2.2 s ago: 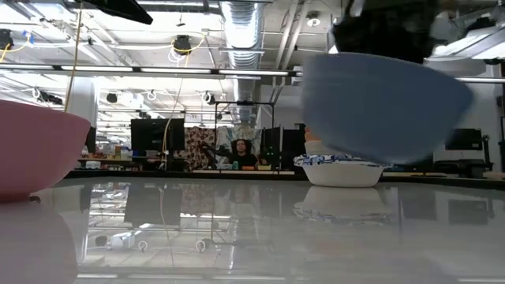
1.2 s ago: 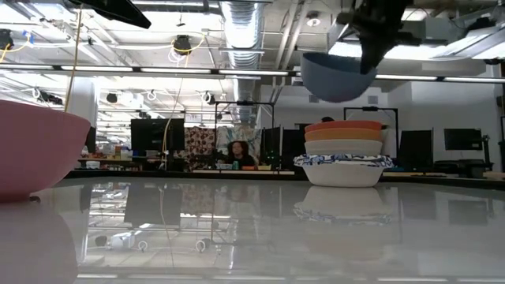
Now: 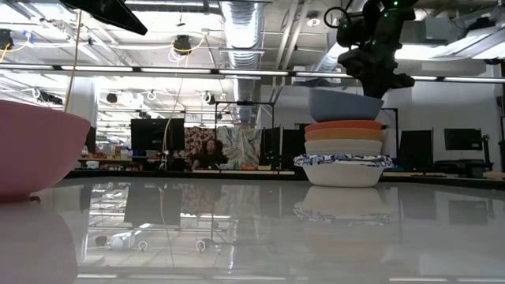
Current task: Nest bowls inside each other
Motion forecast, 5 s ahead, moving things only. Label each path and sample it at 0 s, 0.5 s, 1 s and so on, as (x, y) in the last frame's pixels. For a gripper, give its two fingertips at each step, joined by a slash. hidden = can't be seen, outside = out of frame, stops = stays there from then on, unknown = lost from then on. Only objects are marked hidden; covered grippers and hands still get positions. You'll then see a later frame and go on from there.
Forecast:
blue bowl: (345, 109) (343, 108) (342, 127) (342, 126) (337, 130) (340, 129) stops
robot's right gripper: (368, 109)/(369, 109) (365, 109)/(366, 109) (364, 126)/(365, 126) (366, 124)/(368, 125) (359, 124)/(363, 125) (358, 122)/(367, 126) (362, 122)/(369, 124) (352, 92)/(357, 92) (340, 99)/(340, 98) (347, 122)/(347, 122) (338, 107)/(338, 107)

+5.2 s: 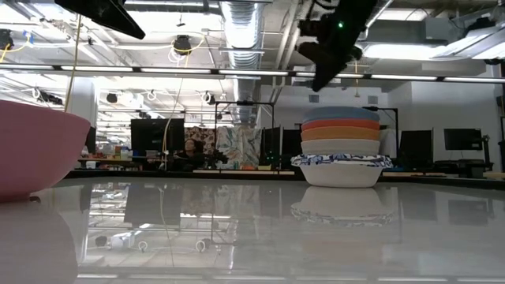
robot's left gripper: (145, 33)/(135, 29) (143, 35)/(134, 31) (143, 36)/(134, 31) (143, 35)/(134, 31) (143, 35)/(134, 29) (99, 56)/(79, 37) (55, 118)/(44, 107) (60, 123)/(50, 118) (65, 113)/(51, 114) (56, 123)/(34, 122) (62, 112)/(41, 108)
robot's right gripper: (317, 91)/(317, 91) (307, 105)/(307, 105) (306, 113)/(307, 113) (304, 106)/(304, 106) (247, 40)/(247, 40) outside outside outside outside outside outside

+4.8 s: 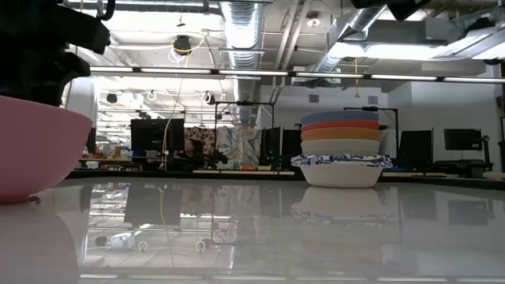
pink bowl: (19, 148) (20, 148) (20, 148) (32, 150) (91, 119) (161, 80) (231, 41) (263, 46) (281, 57) (279, 49) (277, 47)
robot's left gripper: (51, 122)/(28, 120) (59, 110)/(40, 102) (27, 147)/(2, 142) (29, 146)/(29, 146) (136, 112)/(136, 112) (184, 43)/(184, 43) (216, 38)/(216, 38) (237, 44)/(237, 44) (251, 61)/(251, 61) (249, 56)/(249, 56) (242, 55)/(242, 55)
robot's right gripper: outside outside outside outside/(359, 0) (332, 6)/(332, 7) outside (315, 21)/(319, 21) (320, 16)/(325, 16) (316, 20)/(327, 18) (302, 36)/(322, 32) (302, 45)/(319, 41)

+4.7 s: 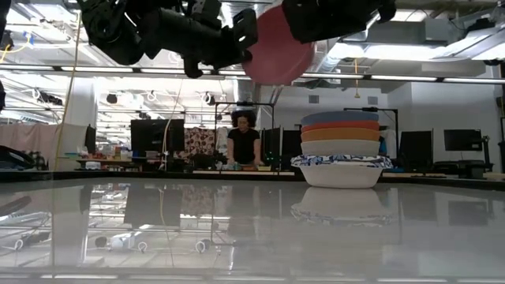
pink bowl: (278, 46) (276, 47) (277, 50) (279, 53) (287, 58) (314, 73) (342, 88) (344, 91) (339, 86) (332, 96) (338, 110)
robot's left gripper: (245, 54)/(245, 54) (242, 53)/(242, 53) (245, 58)/(245, 57) (245, 66)/(258, 63) (245, 63)/(262, 59) (263, 56)/(277, 49) (273, 46)/(284, 35) (229, 27)/(223, 10) (172, 29)/(159, 8) (152, 50)/(137, 32) (140, 58)/(124, 41)
robot's right gripper: (303, 38)/(320, 34) (301, 47)/(318, 44) (309, 47)/(311, 47) (306, 53)/(307, 53) (310, 56)/(310, 56) (357, 90)/(357, 90) (361, 96)/(361, 97) (356, 98)/(356, 98) (358, 98)/(358, 98) (356, 105)/(357, 105) (358, 109)/(359, 110)

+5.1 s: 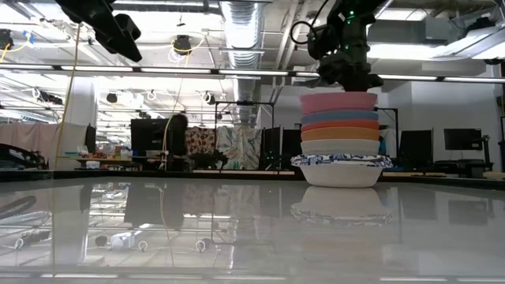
pink bowl: (339, 112) (339, 114) (340, 121) (340, 123) (340, 121) (341, 120) stops
robot's left gripper: (139, 58)/(123, 40) (127, 53)/(106, 32) (119, 51)/(94, 28) (119, 51)/(94, 27) (116, 50)/(90, 25) (109, 47)/(79, 19) (99, 51)/(67, 22) (84, 45)/(46, 10) (43, 42)/outside outside outside
robot's right gripper: (358, 110)/(358, 110) (358, 110)/(358, 110) (360, 117)/(361, 118) (358, 120)/(359, 120) (359, 125)/(361, 125) (355, 123)/(361, 126) (346, 99)/(352, 103) (342, 116)/(346, 118) (344, 101)/(348, 103) (347, 88)/(351, 92) (341, 90)/(345, 93)

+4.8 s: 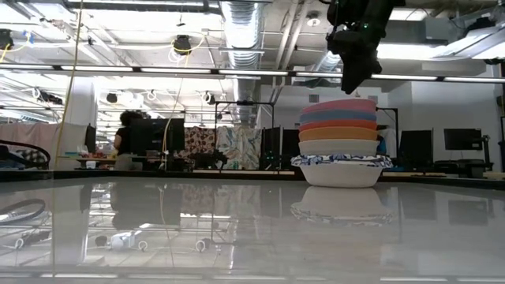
teal bowl: hidden hidden hidden hidden (0, 142) (38, 144) (102, 128) (168, 101) (233, 73) (284, 30) (282, 22)
robot's left gripper: outside outside outside outside outside (56, 163)/(56, 163) (132, 149)/(132, 149) (191, 110)/(191, 110) (215, 89)/(215, 89) (264, 33)/(264, 33) (254, 35)/(254, 35)
robot's right gripper: (344, 90)/(348, 93) (338, 89)/(342, 92) (338, 89)/(342, 92) (338, 89)/(342, 92) (339, 90)/(344, 93) (344, 93)/(350, 93) (338, 88)/(345, 87) (309, 65)/(314, 64) (336, 36)/(340, 38) (371, 17)/(371, 25) (371, 40)/(378, 39)

